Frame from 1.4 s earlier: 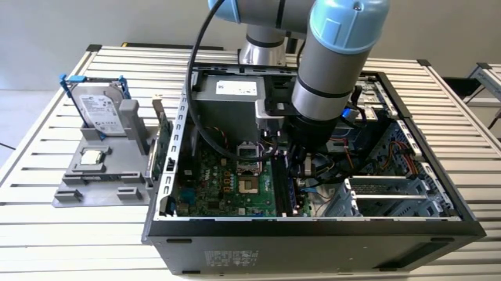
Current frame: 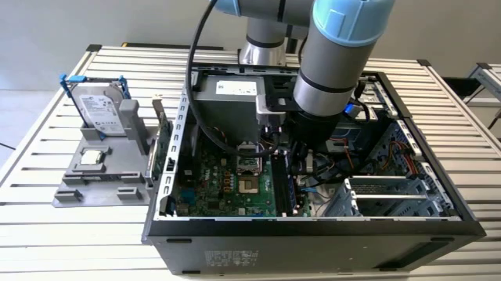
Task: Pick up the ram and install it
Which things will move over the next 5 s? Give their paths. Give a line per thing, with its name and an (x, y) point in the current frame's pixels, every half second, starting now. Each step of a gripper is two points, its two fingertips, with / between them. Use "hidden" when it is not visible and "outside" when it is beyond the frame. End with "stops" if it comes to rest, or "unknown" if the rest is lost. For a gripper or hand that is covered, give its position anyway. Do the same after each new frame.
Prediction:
gripper: (293, 172)/(293, 172) (294, 170)/(294, 170) (294, 169)/(294, 169) (294, 169)/(294, 169) (294, 168)/(294, 168) (295, 167)/(295, 167) (295, 167)/(295, 167) (296, 165)/(296, 165) (296, 162)/(296, 162) (297, 160)/(297, 160) (298, 158)/(298, 158)

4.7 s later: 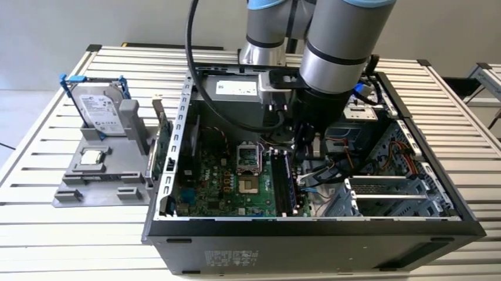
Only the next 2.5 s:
gripper: (298, 159)/(298, 159) (299, 157)/(299, 157) (299, 155)/(299, 155) (300, 153)/(300, 153) stops

